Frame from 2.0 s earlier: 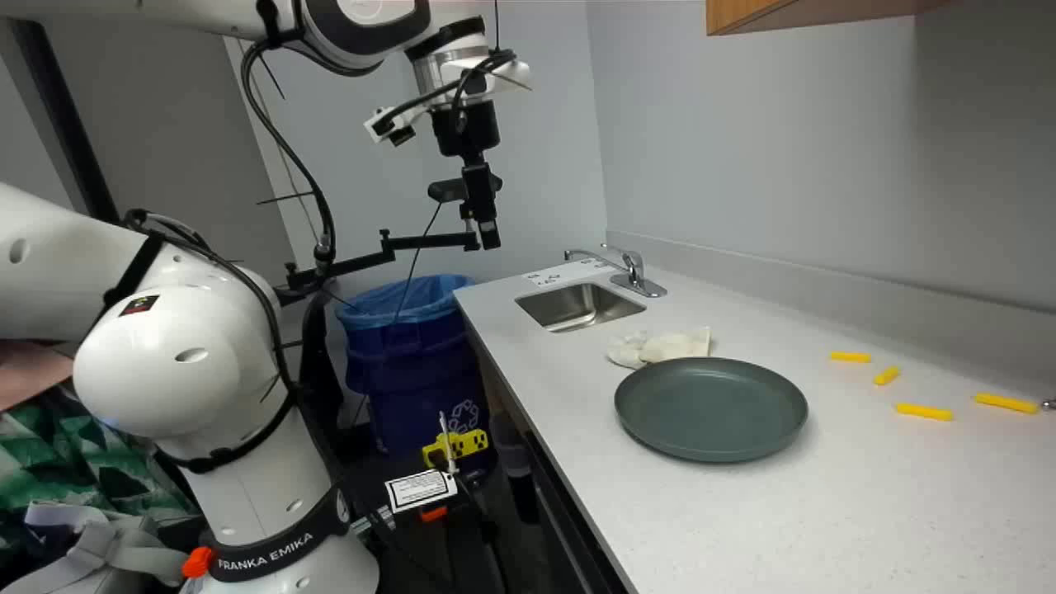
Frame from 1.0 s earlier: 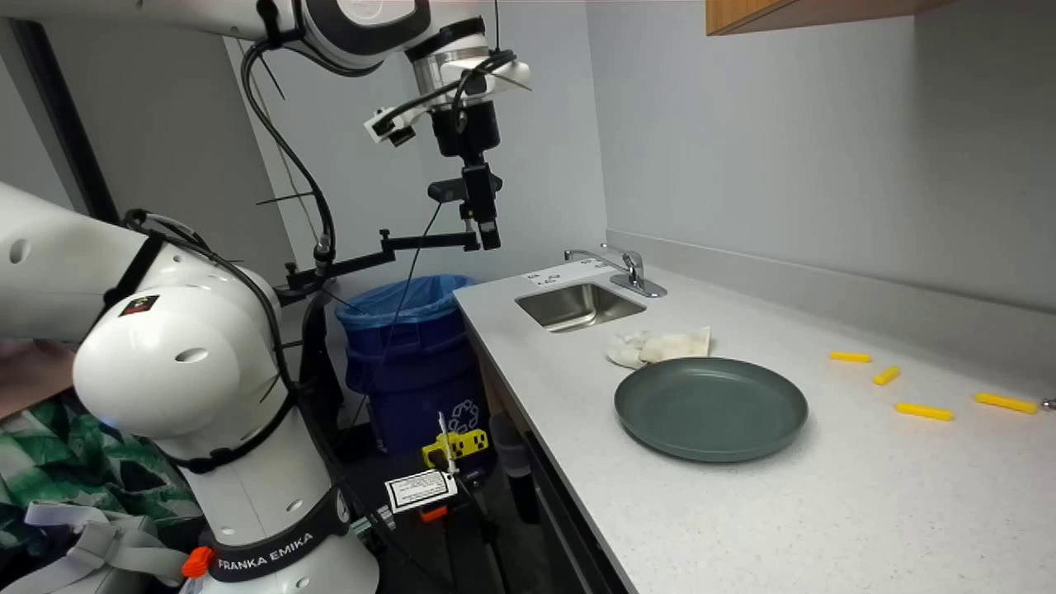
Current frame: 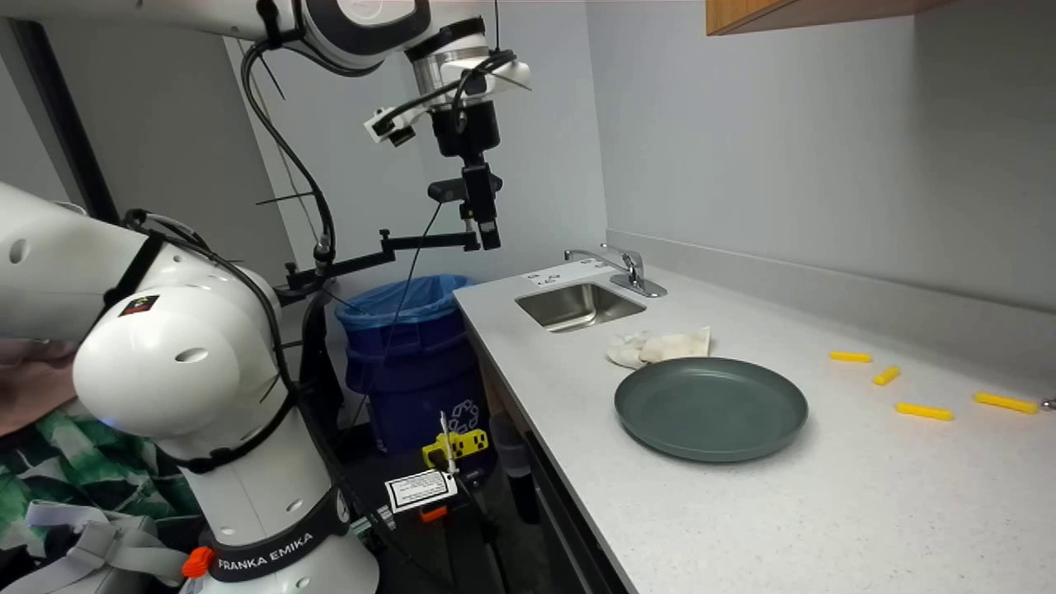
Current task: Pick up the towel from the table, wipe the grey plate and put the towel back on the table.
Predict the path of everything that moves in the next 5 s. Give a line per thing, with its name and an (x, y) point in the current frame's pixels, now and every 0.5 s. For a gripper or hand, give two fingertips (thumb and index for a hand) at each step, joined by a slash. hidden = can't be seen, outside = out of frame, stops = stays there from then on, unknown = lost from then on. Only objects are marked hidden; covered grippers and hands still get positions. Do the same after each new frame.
operator's hand: outside outside outside (185, 224)/(215, 217) (107, 283)/(136, 288) (101, 308)/(128, 316) (109, 303)/(136, 312) (109, 285)/(137, 292) (116, 320)/(142, 328) (125, 319)/(151, 328) (127, 320)/(154, 330)
gripper: (494, 247)/(491, 229) (496, 255)/(491, 237) (517, 284)/(499, 266) (552, 296)/(523, 282) (563, 290)/(530, 281) (568, 295)/(535, 286) (613, 303)/(575, 296) (643, 307)/(606, 299) (646, 308)/(608, 300) (665, 330)/(624, 325) (674, 338)/(632, 335)

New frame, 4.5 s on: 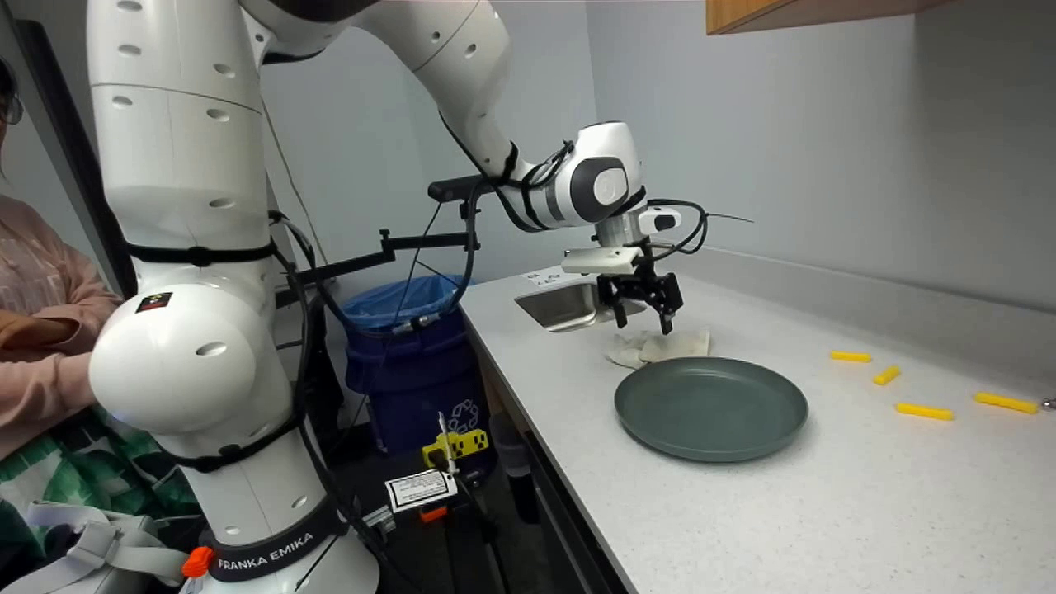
white towel: (660, 348) (660, 348) (660, 348) (661, 347) (671, 331) (690, 303) (703, 298) (709, 308) (708, 312) (731, 347) (739, 380)
operator's hand: (125, 318)/(152, 328) (128, 320)/(154, 330) (130, 322)/(156, 332) (130, 322)/(157, 332) (98, 308)/(131, 308) (62, 330)/(103, 331) (47, 348)/(91, 351) (59, 347)/(92, 355) (109, 325)/(135, 338) (121, 340)/(148, 354) (125, 350)/(152, 363)
gripper: (667, 332)/(625, 327) (674, 338)/(632, 335) (671, 351)/(630, 347) (669, 354)/(641, 351) (662, 340)/(656, 339) (683, 298)/(677, 298) (692, 296)/(686, 296) (698, 311)/(692, 310) (697, 313)/(691, 312) (719, 346)/(713, 344) (726, 378)/(720, 376)

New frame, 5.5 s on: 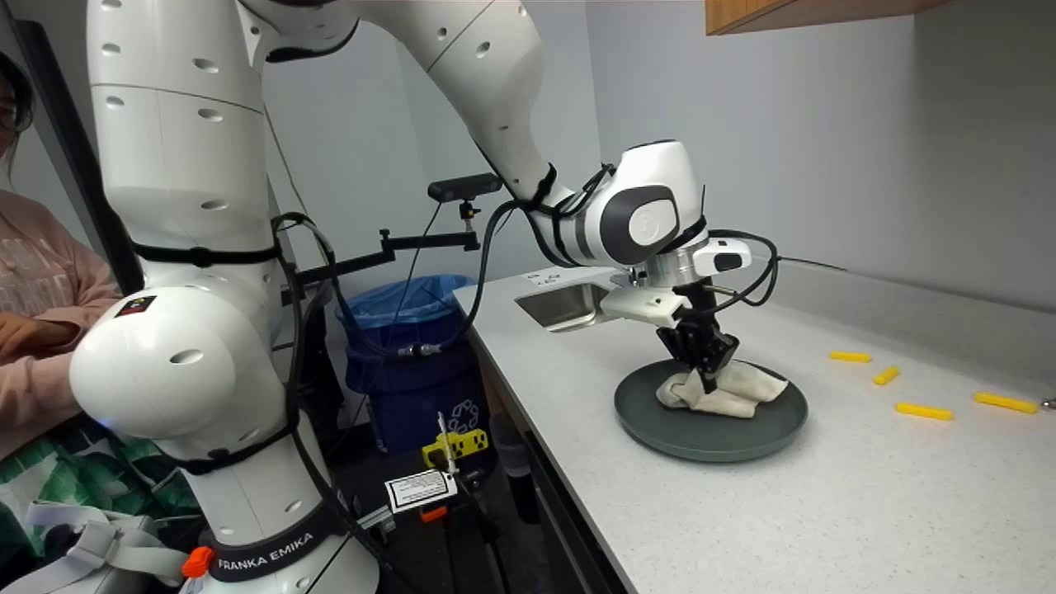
white towel: (721, 389) (681, 397) (710, 417) (761, 419) (760, 403) (722, 397) (679, 393) (699, 414) (734, 415) (735, 396) (698, 389)
grey plate: (711, 409) (710, 409) (710, 409) (719, 415) (721, 416) (706, 412) (689, 408) (689, 410) (700, 415) stops
gripper: (709, 390)/(704, 388) (669, 399)/(663, 397) (698, 418)/(692, 417) (749, 422)/(742, 422) (751, 400)/(745, 399) (683, 387)/(679, 385) (662, 392)/(658, 389) (683, 415)/(677, 413) (729, 416)/(723, 415) (722, 394)/(716, 392) (687, 387)/(682, 385)

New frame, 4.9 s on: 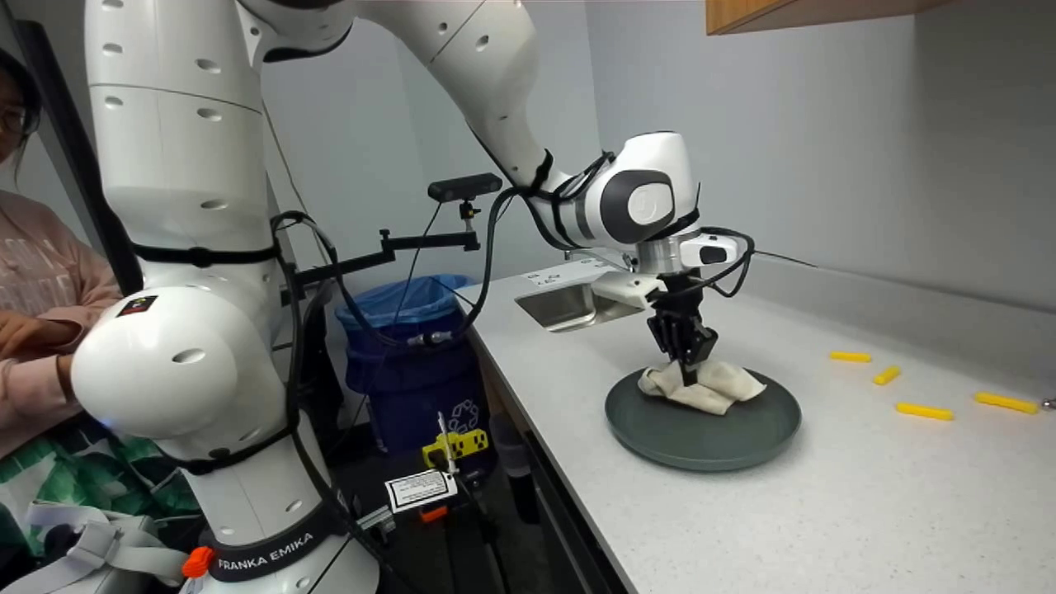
white towel: (701, 384) (694, 400) (729, 412) (715, 407) (700, 402) (690, 391) (698, 358) (700, 334) (679, 348) (665, 356) (665, 356)
operator's hand: (114, 348)/(140, 361) (103, 350)/(130, 364) (119, 360)/(145, 373) (114, 356)/(140, 369) (109, 353)/(136, 366) (108, 342)/(135, 354) (121, 300)/(148, 312) (130, 266)/(156, 276) (118, 262)/(147, 271) (97, 261)/(131, 268) (55, 259)/(102, 265)
gripper: (690, 384)/(685, 382) (679, 397)/(674, 395) (716, 410)/(710, 409) (743, 403)/(737, 402) (698, 387)/(693, 385) (679, 399)/(674, 397) (710, 386)/(704, 385) (683, 324)/(678, 323) (657, 314)/(639, 311) (658, 310)/(620, 301) (655, 305)/(614, 295)

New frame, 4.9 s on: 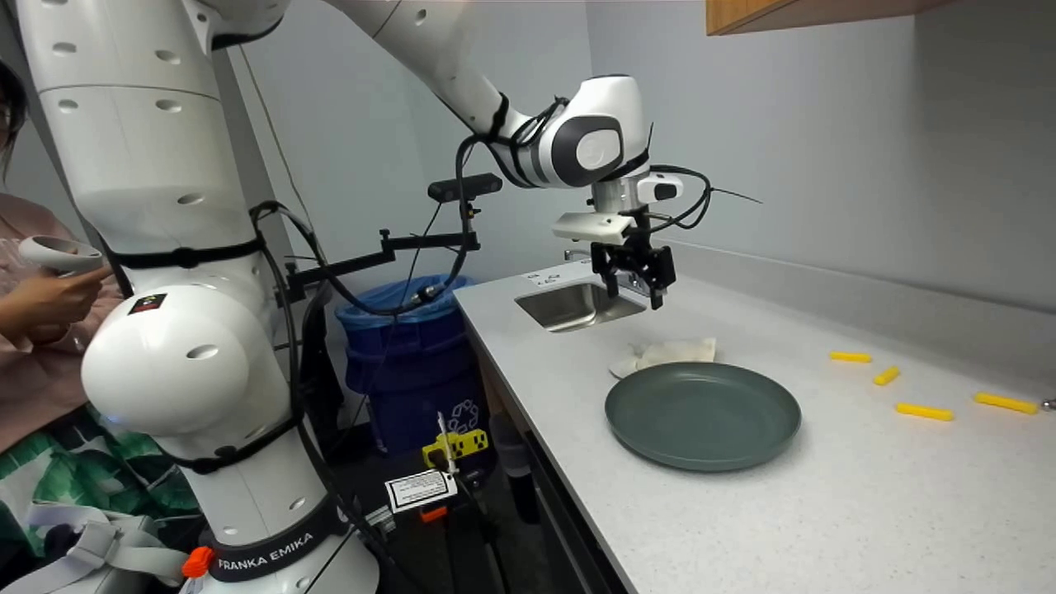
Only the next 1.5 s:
operator's hand: (66, 264)/(112, 269) (26, 247)/(75, 253) (4, 241)/(39, 245) outside
gripper: (657, 307)/(616, 297) (652, 291)/(611, 284) (648, 260)/(606, 258) (639, 250)/(598, 250)

